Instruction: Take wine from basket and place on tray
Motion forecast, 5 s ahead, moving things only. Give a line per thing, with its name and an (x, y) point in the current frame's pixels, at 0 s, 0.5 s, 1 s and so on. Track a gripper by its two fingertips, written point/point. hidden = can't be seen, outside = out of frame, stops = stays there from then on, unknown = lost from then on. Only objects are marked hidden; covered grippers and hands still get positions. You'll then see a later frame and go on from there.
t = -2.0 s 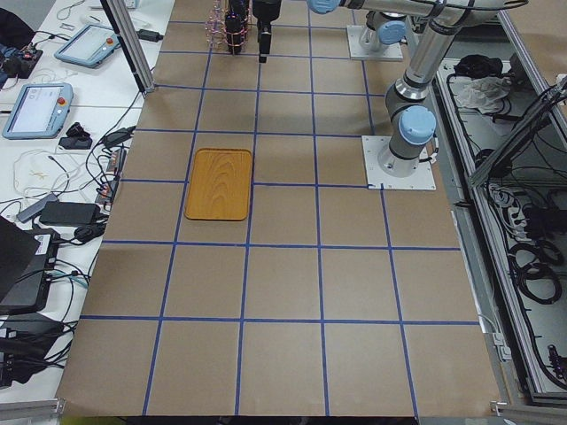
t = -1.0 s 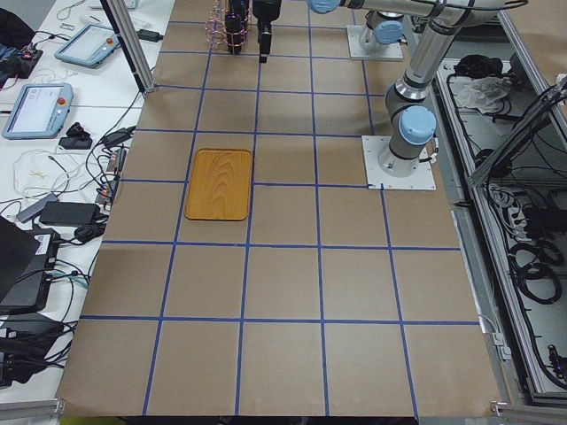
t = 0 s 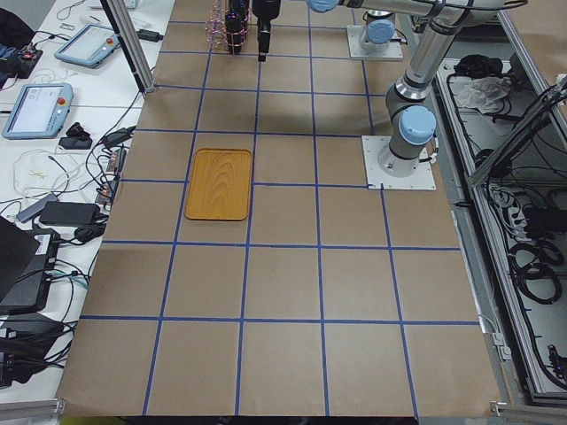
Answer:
dark wine bottle: (237, 19) (237, 19) (237, 19) (237, 19) (237, 19) (237, 19) (248, 28) (265, 43) (279, 57) (280, 69) (282, 81)
robot's right gripper: outside outside outside outside outside outside outside outside (280, 33)/(281, 29) (282, 58)/(283, 53) (283, 61)/(284, 56)

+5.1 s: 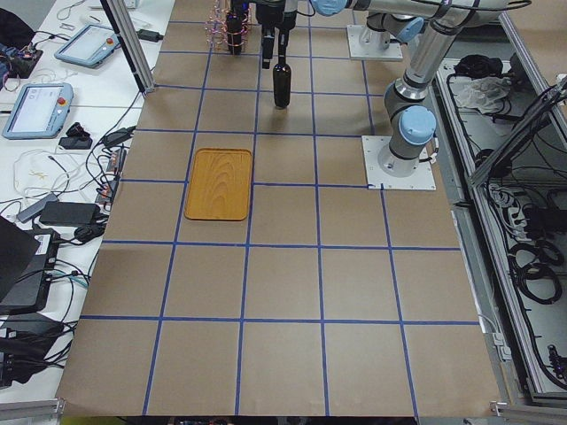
dark wine bottle: (282, 82) (283, 83) (283, 84) (283, 84) (283, 84) (283, 84) (280, 86) (270, 90) (259, 97) (235, 118) (227, 134)
robot's left gripper: (266, 68)/(266, 51) (266, 68)/(266, 51) (267, 67)/(267, 50) (266, 67)/(266, 50) (270, 51)/(272, 36) (280, 59)/(282, 44) (284, 67)/(286, 53) (283, 64)/(284, 58) (257, 77)/(259, 72) (222, 114)/(224, 107) (210, 143)/(212, 136)
robot's right gripper: (283, 61)/(284, 57) (283, 63)/(285, 57) (278, 57)/(280, 43) (267, 10)/outside outside outside outside outside outside outside outside

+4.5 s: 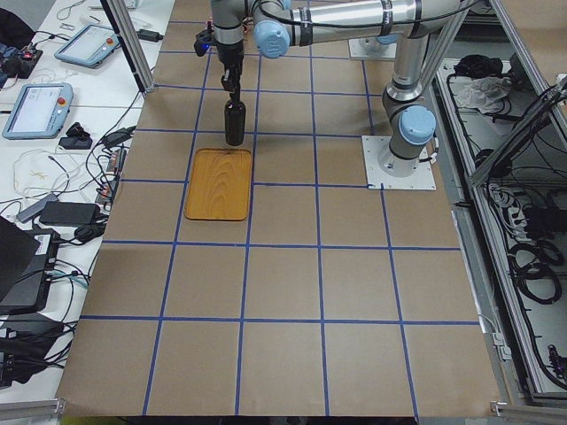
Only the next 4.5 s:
dark wine bottle: (235, 118) (228, 134) (220, 149) (213, 165) stops
robot's left gripper: (222, 113)/(225, 106) (210, 143)/(212, 135) (215, 146)/(216, 139) (214, 148)/(216, 140) (216, 129)/(222, 108) (248, 79)/(251, 60) (256, 56)/(258, 41) (258, 50)/(259, 32) (265, 56)/(265, 38) (264, 59)/(265, 41)

